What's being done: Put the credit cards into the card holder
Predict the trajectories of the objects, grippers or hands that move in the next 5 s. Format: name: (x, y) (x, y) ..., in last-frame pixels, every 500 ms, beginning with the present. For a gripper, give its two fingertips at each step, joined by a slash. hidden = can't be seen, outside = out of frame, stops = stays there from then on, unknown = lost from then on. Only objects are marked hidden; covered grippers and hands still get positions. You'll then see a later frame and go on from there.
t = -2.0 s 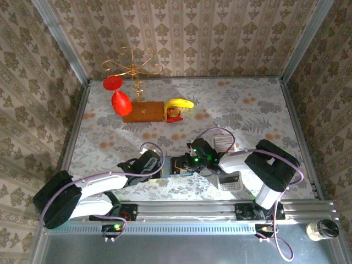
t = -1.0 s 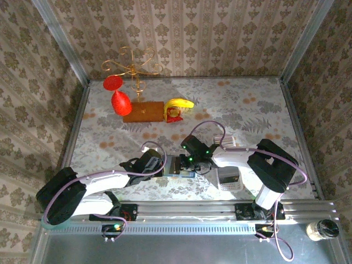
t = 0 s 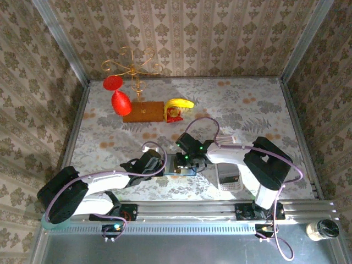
robot's right gripper: (177, 167)/(179, 167) (175, 164)/(178, 164) (182, 163)/(184, 163) (180, 162)/(182, 162) (177, 161)/(180, 161) (186, 165)/(192, 165) (187, 168)/(194, 168) (182, 166)/(191, 167) (177, 163)/(186, 164) (173, 160)/(181, 162) (170, 159)/(178, 162)

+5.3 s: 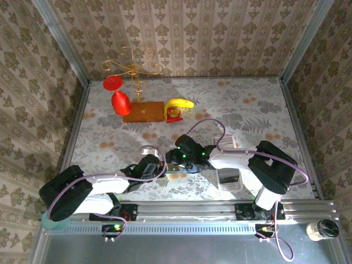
robot's left gripper: (165, 165)/(166, 165) (163, 170)/(164, 170) (155, 175)/(157, 174) (149, 176)/(151, 176) (147, 177)/(151, 176) (150, 176)/(155, 175) (154, 173)/(158, 172) (159, 170)/(161, 169) (164, 166)/(165, 165) (159, 167)/(161, 167) (145, 169)/(149, 167)
robot's right gripper: (168, 160)/(176, 163) (164, 159)/(171, 162) (161, 159)/(168, 162) (149, 159)/(157, 162) (170, 160)/(180, 160) (182, 167)/(192, 167) (181, 168)/(192, 167) (175, 166)/(185, 167) (169, 166)/(179, 168) (167, 164)/(176, 167) (164, 164)/(173, 166)

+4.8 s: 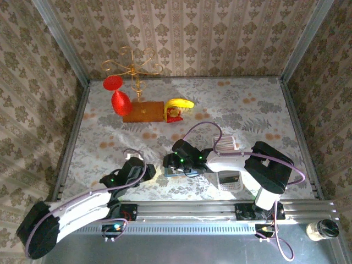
robot's left gripper: (151, 168)/(154, 167) (140, 171)/(147, 169) (143, 167)/(150, 165) (156, 164)/(163, 163) (165, 164)/(168, 164) (170, 163)/(172, 163) (171, 164)/(172, 164) (170, 167)/(171, 166) stops
robot's right gripper: (166, 164)/(175, 167) (157, 163)/(166, 165) (158, 146)/(169, 142) (210, 171)/(208, 151) (231, 180)/(223, 165) (229, 180)/(221, 165) (229, 179)/(220, 164) (229, 178)/(223, 168) (229, 177)/(226, 170) (229, 175)/(227, 172) (229, 174)/(229, 172)

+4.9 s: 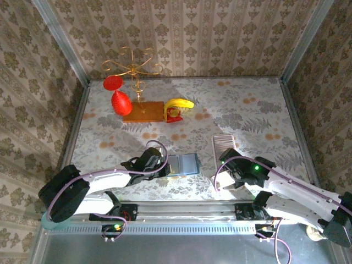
robot's right gripper: (229, 174)/(228, 171) (231, 174)/(231, 174) (232, 174)/(232, 174) (231, 177)/(231, 177) (229, 175)/(229, 174) (229, 176)/(227, 167) (229, 180)/(226, 159) (227, 176)/(224, 161) (228, 174)/(226, 165) (229, 173)/(227, 168) (229, 173)/(227, 168)

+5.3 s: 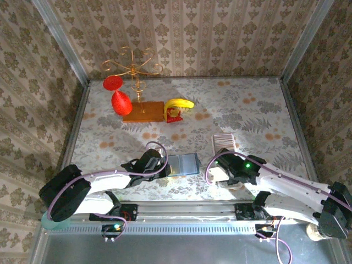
black credit card with gold stripe: hidden hidden hidden hidden hidden hidden hidden hidden hidden (230, 176) (202, 160)
robot's left gripper: (170, 168)/(170, 168) (170, 168)/(170, 168) (170, 168)/(170, 168) (171, 169)/(171, 169) (171, 169)/(171, 169) (172, 170)/(172, 170) (172, 170)/(173, 170) (173, 170)/(173, 170) (173, 170)/(173, 170) (169, 170)/(169, 170) (161, 167)/(165, 166)
robot's right gripper: (228, 173)/(226, 166) (228, 176)/(226, 166) (230, 180)/(224, 160) (228, 175)/(224, 163) (228, 174)/(226, 167) (229, 173)/(227, 167) (229, 172)/(228, 169) (229, 172)/(228, 169) (230, 173)/(230, 172) (224, 170)/(224, 170) (194, 151)/(194, 151)

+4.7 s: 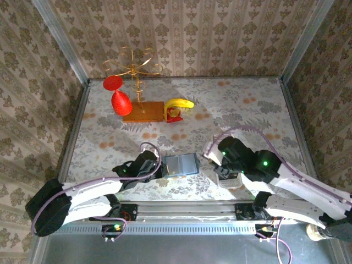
black credit card with gold stripe: (222, 171) (189, 153) (185, 158) (183, 160) (183, 162) stops
robot's right gripper: (211, 160)/(211, 160) (189, 154)/(189, 154) (186, 158)/(186, 158) (184, 159)/(184, 159) (184, 162)/(184, 162) (184, 161)/(184, 161) (184, 163)/(184, 163) stops

